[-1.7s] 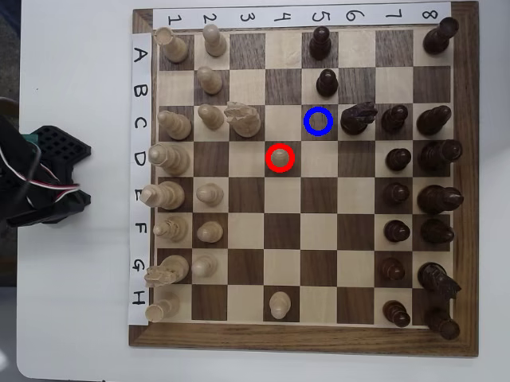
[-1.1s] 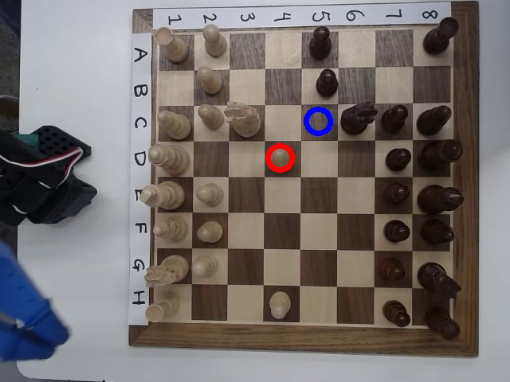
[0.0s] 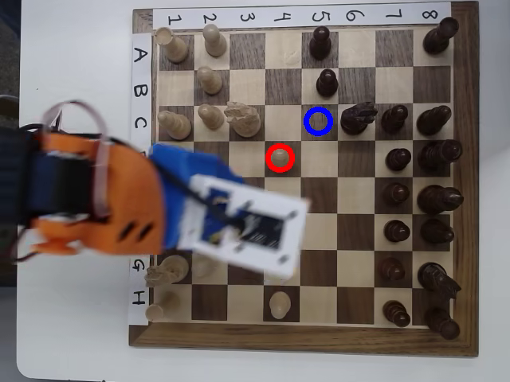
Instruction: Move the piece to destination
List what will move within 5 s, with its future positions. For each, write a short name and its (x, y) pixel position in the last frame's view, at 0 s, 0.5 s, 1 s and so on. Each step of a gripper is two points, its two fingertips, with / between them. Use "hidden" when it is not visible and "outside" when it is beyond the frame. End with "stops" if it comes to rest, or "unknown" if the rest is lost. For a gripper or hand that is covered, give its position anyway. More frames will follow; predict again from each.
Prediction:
gripper: (252, 197)/(251, 198) (262, 162)/(260, 178) (275, 149)/(272, 172) (289, 142)/(287, 165) (291, 132)/(290, 155) (290, 133)/(288, 156) (292, 134)/(291, 157) (291, 136)/(290, 158) (292, 138)/(291, 158) (290, 142)/(289, 152) (290, 149)/(290, 154)

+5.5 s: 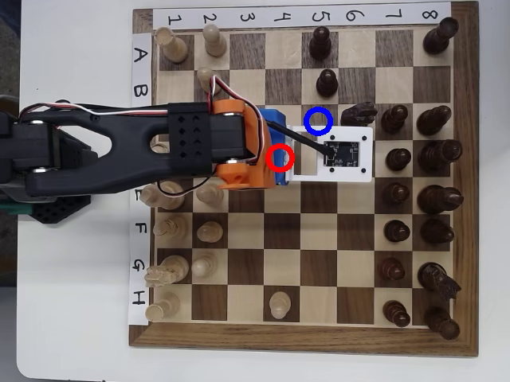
gripper: (289, 150)/(289, 156) (296, 150)/(296, 155) (305, 147)/(305, 153) (324, 139)/(324, 145) (328, 108)/(328, 115) (327, 106)/(327, 112) (322, 110)/(322, 115) (325, 109)/(326, 115) (327, 108)/(327, 114) (332, 104)/(333, 127) (332, 105)/(333, 142)

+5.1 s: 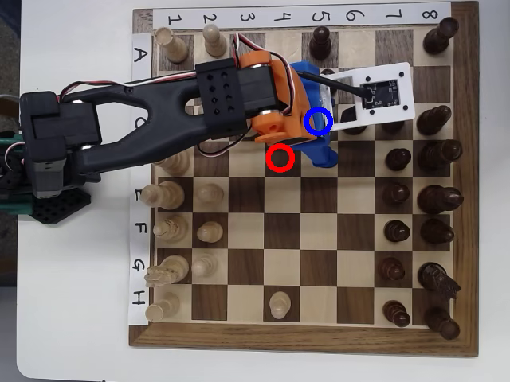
gripper: (332, 105)/(333, 143) (329, 99)/(332, 140) (319, 102)/(321, 144) (302, 91)/(306, 135) (280, 85)/(287, 134) (235, 244)/(243, 285) outside (13, 356)/(13, 357) (26, 336)/(26, 336) (25, 335)/(25, 335) (37, 312)/(37, 313)

